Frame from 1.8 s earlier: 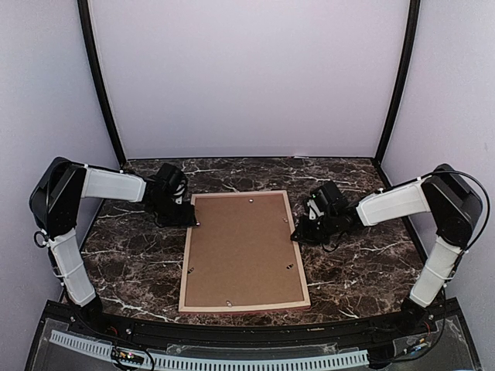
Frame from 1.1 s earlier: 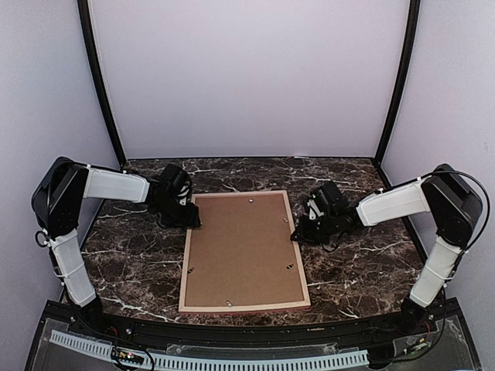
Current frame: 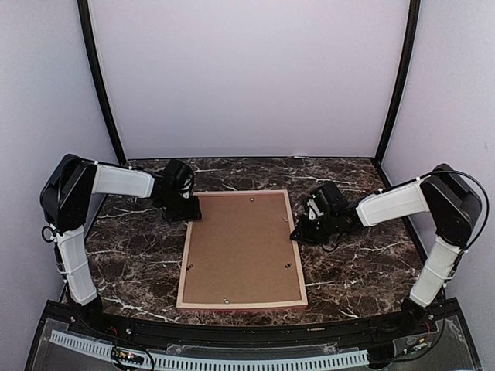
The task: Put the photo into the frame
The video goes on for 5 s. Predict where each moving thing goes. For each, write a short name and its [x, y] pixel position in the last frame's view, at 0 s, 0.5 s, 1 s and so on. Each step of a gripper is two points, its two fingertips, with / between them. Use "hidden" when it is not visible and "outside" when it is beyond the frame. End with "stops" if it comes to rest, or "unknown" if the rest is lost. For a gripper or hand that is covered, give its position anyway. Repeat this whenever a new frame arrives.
robot's left gripper: [190, 219]/[201, 218] [191, 218]/[200, 216] [191, 215]/[198, 214] [192, 215]/[197, 214] [190, 217]/[201, 214] [190, 216]/[197, 215] [190, 216]/[195, 215] [189, 217]/[194, 216] [187, 220]/[198, 218] [187, 221]/[199, 218] [181, 225]/[198, 222]

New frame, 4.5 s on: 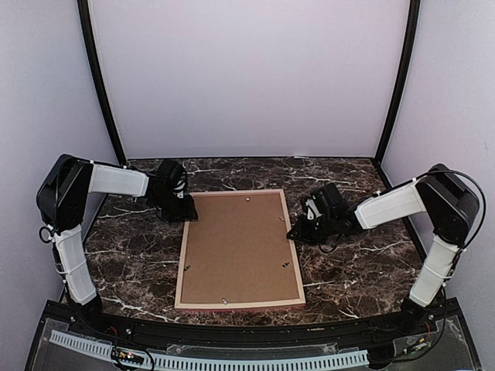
wooden picture frame: [238, 249] [241, 249] [243, 249] [246, 249] stops
robot's left gripper: [187, 220]/[198, 218] [183, 224]/[199, 221] [175, 231]/[196, 230] [179, 252]/[201, 256] [186, 261]/[201, 266] [187, 262]/[199, 266] [189, 263]/[198, 266] [187, 262]/[201, 268] [188, 244]/[205, 248] [189, 238]/[202, 238] [195, 237]/[200, 236]
robot's right gripper: [288, 237]/[291, 238] [288, 237]/[291, 238] [289, 236]/[292, 237] [299, 235]/[302, 236] stops

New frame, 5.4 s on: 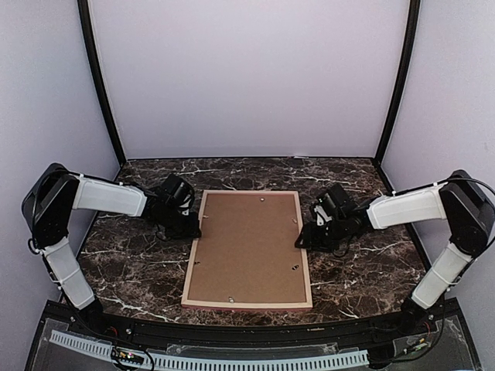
robot's right gripper: [295, 245]/[309, 248] [289, 258]/[306, 260] [291, 264]/[309, 265] [292, 267]/[309, 267] [291, 270]/[306, 268] [293, 273]/[307, 270] [297, 273]/[307, 271] [300, 271]/[307, 269] [300, 261]/[312, 261] [294, 235]/[308, 237] [292, 222]/[303, 223]

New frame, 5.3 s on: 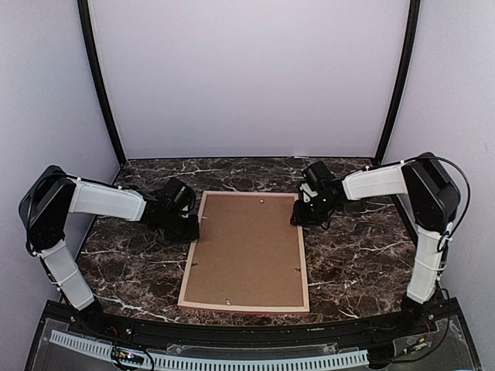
robot's right gripper: [292, 222]/[302, 222] [294, 222]/[301, 221] [294, 219]/[300, 219] [293, 219]/[301, 218] [294, 219]/[300, 217] [295, 216]/[300, 214] [296, 210]/[303, 209] [297, 217]/[305, 217] stops

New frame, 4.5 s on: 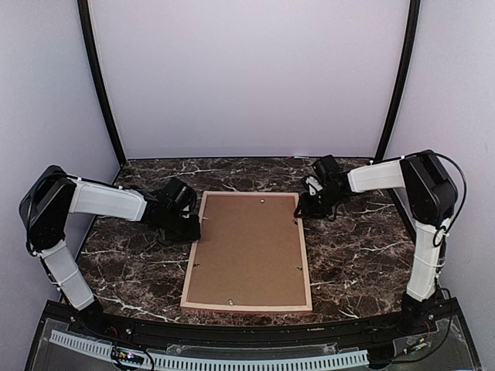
robot's right gripper: [294, 215]/[304, 216] [294, 217]/[304, 218] [296, 220]/[306, 220] [299, 223]/[309, 224] [298, 228]/[308, 229] [296, 231]/[307, 232] [293, 228]/[304, 229] [290, 223]/[301, 224] [288, 220]/[300, 222] [288, 216]/[300, 218] [291, 215]/[301, 217]

